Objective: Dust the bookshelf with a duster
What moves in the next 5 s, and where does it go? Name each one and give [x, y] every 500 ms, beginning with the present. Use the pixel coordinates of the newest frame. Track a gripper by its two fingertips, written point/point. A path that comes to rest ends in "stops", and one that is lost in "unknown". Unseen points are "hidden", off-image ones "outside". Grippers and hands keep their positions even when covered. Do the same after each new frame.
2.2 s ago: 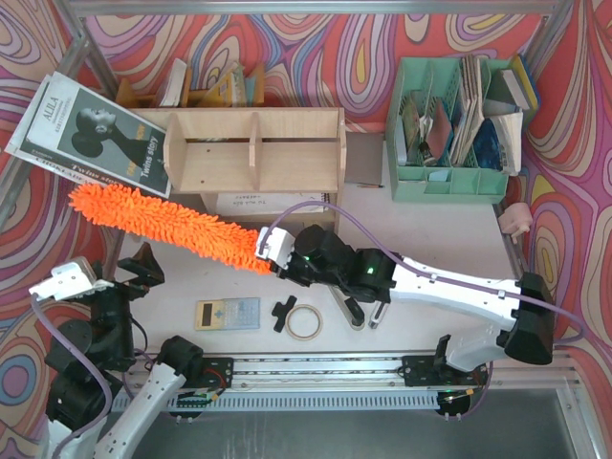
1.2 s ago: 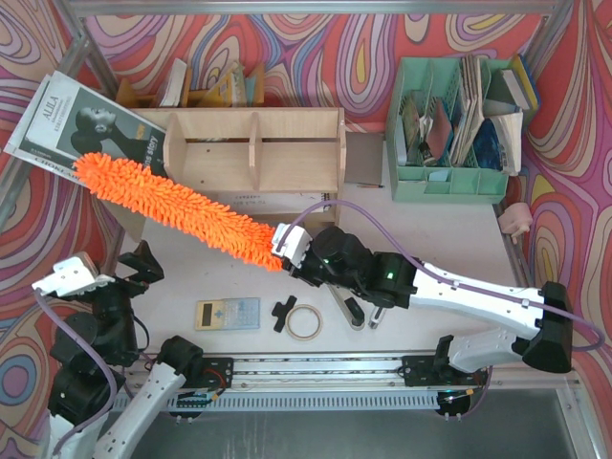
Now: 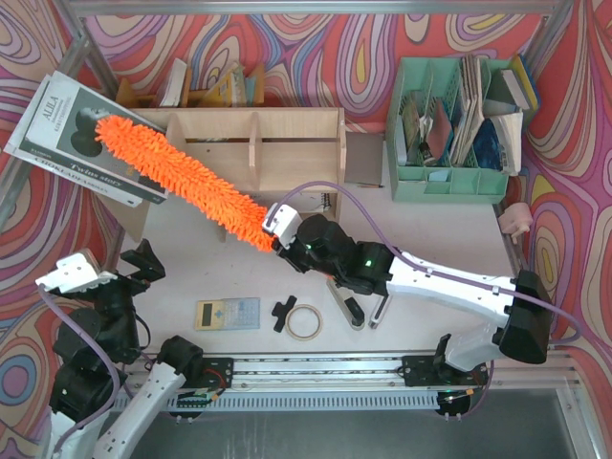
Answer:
orange duster: [198, 190] [180, 179] [175, 174] [169, 166] [168, 154] [159, 160] [168, 166] [197, 173] [220, 211] [232, 226] [208, 195]
robot's left gripper: [103, 255]/[145, 239] [103, 255]/[145, 239] [104, 255]/[146, 239] [107, 253]/[149, 238] [119, 246]/[162, 235] stops
robot's right gripper: [279, 250]/[285, 242] [260, 247]/[266, 238] [259, 235]/[265, 227] [242, 241]/[248, 233] [243, 225]/[249, 218] [239, 235]/[246, 227] [241, 242]/[247, 234] [267, 241]/[274, 234] [295, 271]/[300, 263] [306, 283]/[311, 275] [290, 254]/[296, 246]

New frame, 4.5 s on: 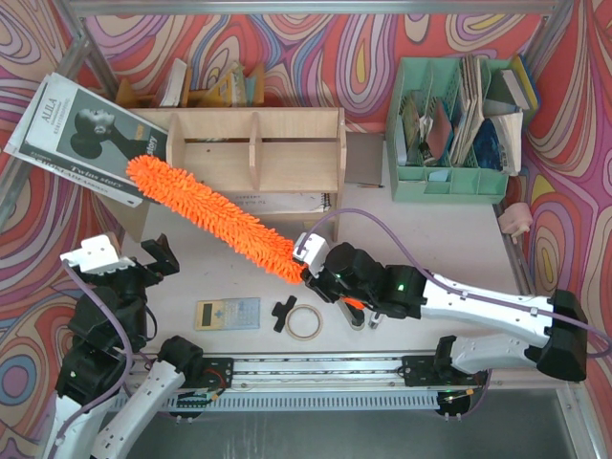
orange duster: [232, 227] [207, 193] [181, 159] [192, 148] [191, 155] [196, 159] [227, 143] [245, 137] [262, 131] [269, 138] [297, 135]
robot's left gripper: [121, 245]/[164, 234] [122, 245]/[165, 234] [141, 238]/[183, 232] [169, 232]/[210, 234] [163, 233]/[205, 233] [154, 234]/[196, 232] stops
robot's right gripper: [307, 283]/[311, 275] [286, 251]/[293, 243] [236, 223]/[245, 217] [246, 226]/[254, 220] [265, 224]/[274, 218] [251, 234]/[259, 228] [277, 225]/[286, 219] [264, 227]/[273, 221] [300, 220]/[310, 215] [305, 227]/[314, 223] [326, 222]/[337, 218]

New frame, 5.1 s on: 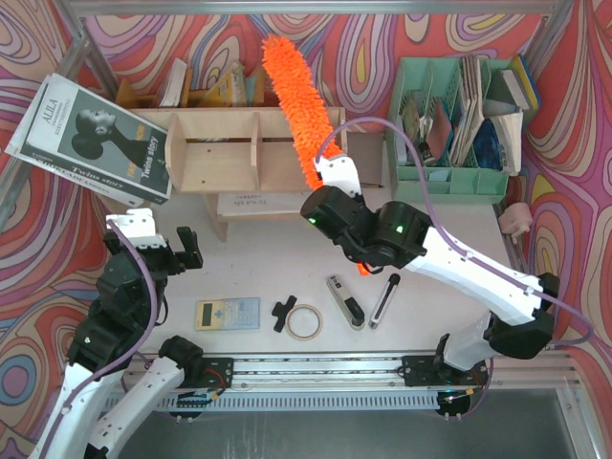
orange duster: [310, 132] [289, 138] [309, 129] [325, 124] [339, 119] [285, 142] [258, 169] [245, 195] [231, 221] [232, 225] [231, 226]
robot's left gripper: [153, 234]/[195, 232] [153, 234]/[195, 232] [153, 234]/[195, 232] [153, 234]/[195, 232] [153, 234]/[195, 232] [140, 237]/[183, 231] [119, 245]/[162, 231] stops
robot's right gripper: [338, 220]/[348, 216] [324, 221]/[334, 217] [339, 215]/[349, 212] [356, 211]/[367, 208] [361, 208]/[371, 206] [328, 220]/[338, 216] [289, 269]/[299, 263] [295, 298]/[305, 293] [266, 308]/[276, 303] [267, 304]/[277, 300] [254, 309]/[264, 304]

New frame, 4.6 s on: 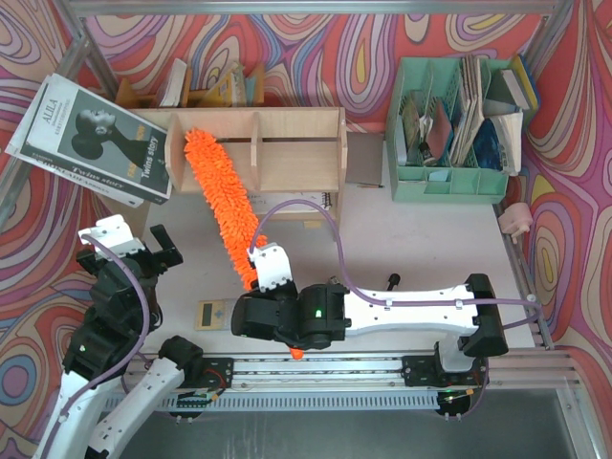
orange duster: [233, 225] [231, 227] [228, 229] [226, 230] [240, 225] [247, 223] [242, 227] [229, 227] [227, 226] [244, 225] [253, 219]

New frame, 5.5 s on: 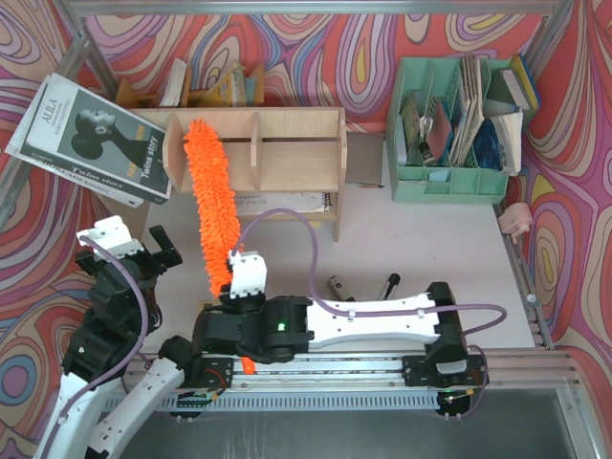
orange duster: [217, 227] [223, 232] [243, 232] [215, 234] [242, 231] [251, 212] [229, 223] [211, 233] [211, 230] [215, 224] [242, 203]
robot's right gripper: [228, 313]/[239, 311] [232, 317]/[243, 315] [248, 317]/[259, 316] [223, 320]/[234, 318] [251, 316]/[262, 315] [245, 313]/[256, 312] [223, 325]/[233, 321] [223, 319]/[233, 317] [223, 318]/[234, 315] [224, 319]/[235, 316] [256, 300]/[267, 298]

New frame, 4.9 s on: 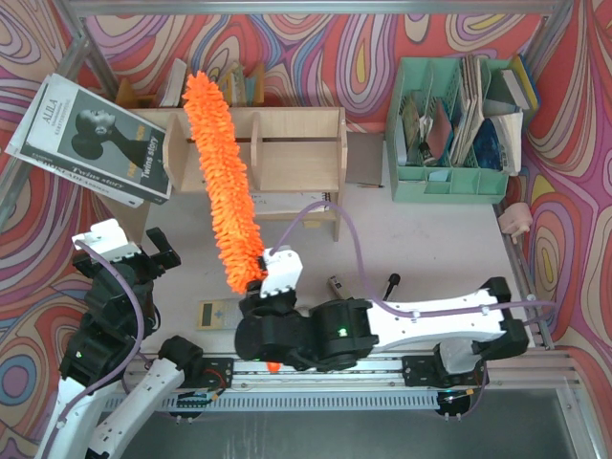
orange duster: [231, 202] [279, 206] [297, 214] [289, 219] [297, 240] [290, 230] [293, 231] [293, 232] [308, 233] [312, 233] [327, 231]
robot's right gripper: [243, 303]/[254, 300] [286, 301]/[297, 299] [304, 307]/[314, 306] [292, 314]/[302, 312] [306, 326]/[316, 324] [302, 325]/[312, 322] [303, 320]/[313, 318] [300, 321]/[310, 319] [315, 316]/[325, 315] [307, 320]/[317, 317] [338, 316]/[348, 315]

